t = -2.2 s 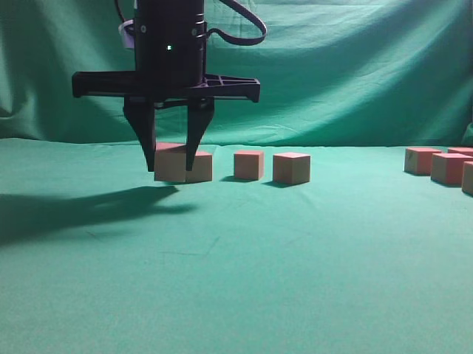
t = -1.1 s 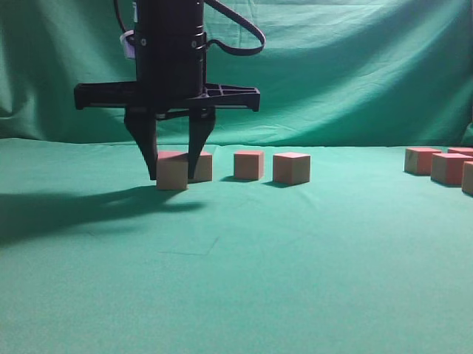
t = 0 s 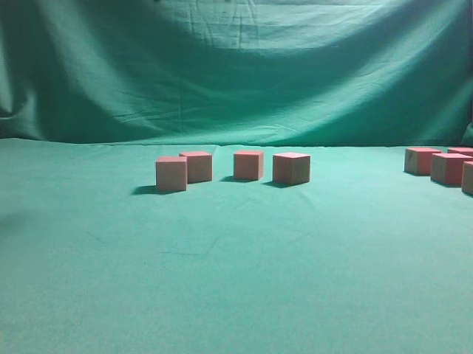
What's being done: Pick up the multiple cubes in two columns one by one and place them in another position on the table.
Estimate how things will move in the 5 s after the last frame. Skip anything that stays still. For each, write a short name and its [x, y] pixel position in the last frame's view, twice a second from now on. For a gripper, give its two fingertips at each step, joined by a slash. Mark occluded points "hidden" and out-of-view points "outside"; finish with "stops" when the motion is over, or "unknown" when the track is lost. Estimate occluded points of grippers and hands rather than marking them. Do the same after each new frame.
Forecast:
pink cube: [471, 178] [471, 178] [471, 178] [471, 178] [471, 178] [471, 178] [471, 178] [471, 178] [471, 163] [319, 107] [210, 102]
black gripper: outside outside [466, 109]/[472, 108] [454, 105]/[472, 103] [444, 145]/[472, 142] [446, 161]/[472, 157] [452, 166]/[472, 162] [458, 183]/[472, 178] [458, 178]/[472, 172] [293, 125]/[335, 116] [185, 120]/[227, 115]

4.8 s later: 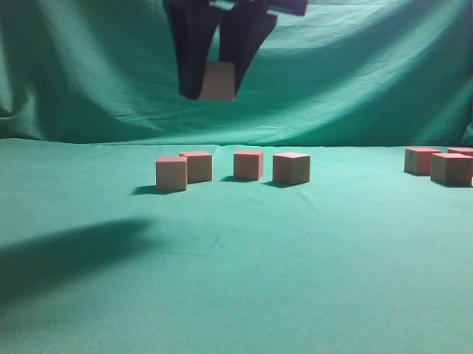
pink cube: [217, 80] [196, 149] [192, 170] [187, 176] [187, 182] stops
black gripper: [190, 98]/[233, 93] [174, 166]/[214, 161] [171, 188]/[210, 181] [166, 194]/[205, 186] [166, 200]/[207, 190] [148, 184]/[226, 169] [190, 32]/[262, 27] outside outside outside outside

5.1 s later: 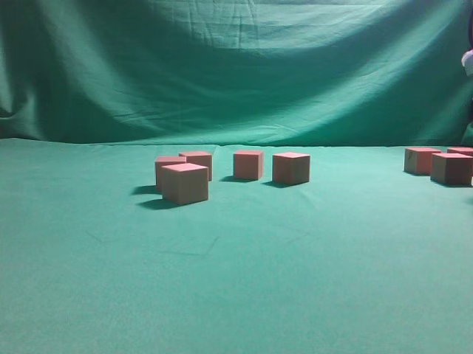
pink cube: hidden hidden hidden [358, 40] [291, 101] [253, 149] [234, 168] [232, 187] stops
black gripper: outside outside outside [332, 51]/[381, 42] [269, 118]/[307, 107] [235, 168]/[265, 155] [217, 187]/[245, 173] [217, 206]/[247, 188] [201, 218]/[259, 184] [259, 37]/[317, 30] outside

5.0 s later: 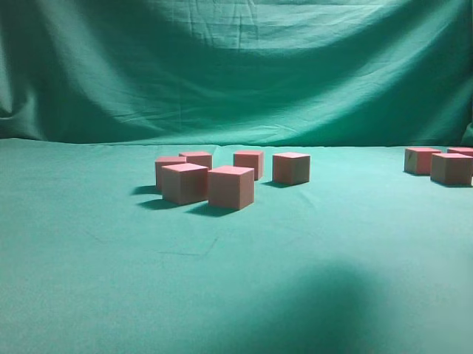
pink cube: [451, 169] [451, 169] [451, 169] [451, 169] [451, 169] [450, 166] [450, 158] [405, 31] hidden [303, 26] [290, 112]
black gripper: outside [423, 80]/[472, 77] [417, 114]/[472, 110] [411, 152]/[469, 145] [408, 170]/[465, 163] [413, 179]/[466, 170] [427, 172]/[464, 163] [383, 45]/[422, 34] outside [269, 46]/[325, 32] [258, 133]/[308, 119]

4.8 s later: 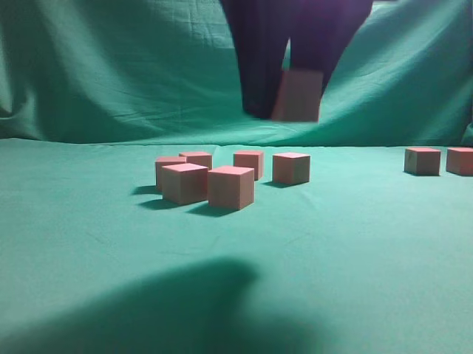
pink cube: [293, 96] [286, 135] [280, 170] [279, 187] [277, 195] stops
black gripper: [259, 118]/[310, 103] [256, 156]/[304, 144] [254, 189]/[299, 179] [254, 205]/[298, 195] [239, 217]/[312, 200] [258, 140]/[357, 119] outside outside outside outside [467, 147]/[472, 141]

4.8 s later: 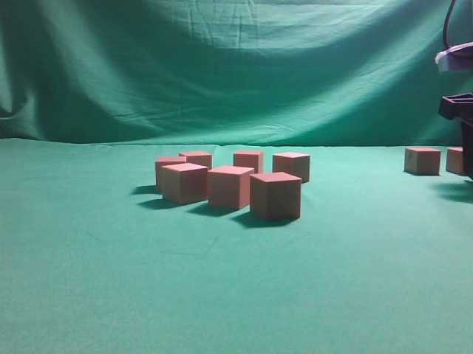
pink cube: hidden hidden [433, 56] [344, 35] [316, 101] [291, 170] [281, 206] [282, 214] stops
black gripper: [472, 179]/[472, 173] [463, 113]/[472, 106] [417, 65]/[445, 57] [317, 46]/[375, 38] [292, 118]/[343, 104] [270, 193]/[313, 174] [262, 232]/[301, 209] [263, 233]/[323, 201] [264, 231]/[342, 190] outside [449, 66]/[472, 63]

